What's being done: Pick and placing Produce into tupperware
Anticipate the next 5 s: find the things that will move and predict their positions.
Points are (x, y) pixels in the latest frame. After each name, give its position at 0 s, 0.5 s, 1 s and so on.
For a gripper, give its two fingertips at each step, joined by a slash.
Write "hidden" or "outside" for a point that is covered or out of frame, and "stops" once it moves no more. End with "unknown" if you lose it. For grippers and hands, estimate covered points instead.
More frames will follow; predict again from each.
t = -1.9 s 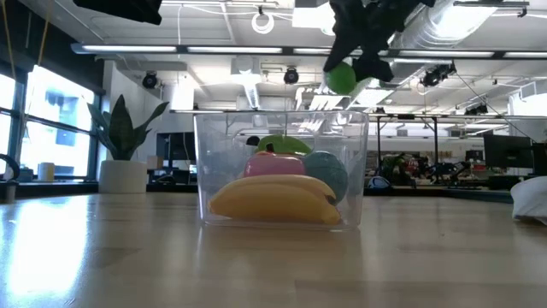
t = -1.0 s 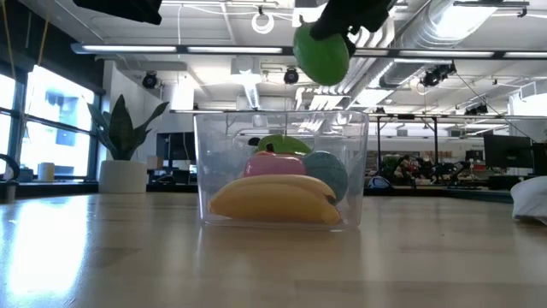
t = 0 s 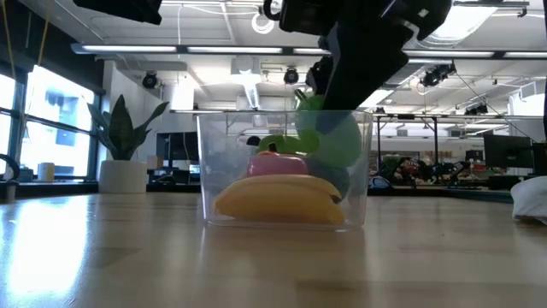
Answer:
green toy lime with stem: (328, 132) (326, 145) (323, 159) (325, 170) (332, 175) stops
robot's right gripper: (320, 132)/(310, 140) (315, 146)/(304, 152) (313, 164)/(303, 167) (313, 163)/(301, 166) (312, 161)/(299, 165) (315, 104)/(302, 120) outside/(328, 20) outside outside outside outside

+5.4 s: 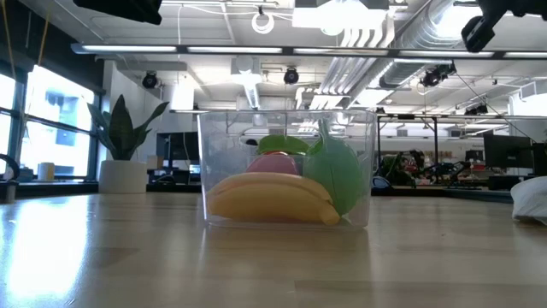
robot's left gripper: (156, 9)/(142, 6) (156, 9)/(142, 6) (156, 9)/(142, 6) (156, 9)/(142, 6) (156, 9)/(142, 6) (156, 9)/(142, 6) (158, 5)/(145, 3) outside outside outside outside
robot's right gripper: outside outside/(442, 0) outside (448, 10)/(448, 11) (445, 90)/(445, 90) stops

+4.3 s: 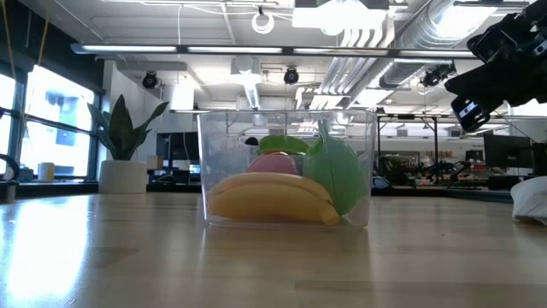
robot's left gripper: outside outside outside outside (113, 23)/(98, 18) (113, 40)/(98, 36) stops

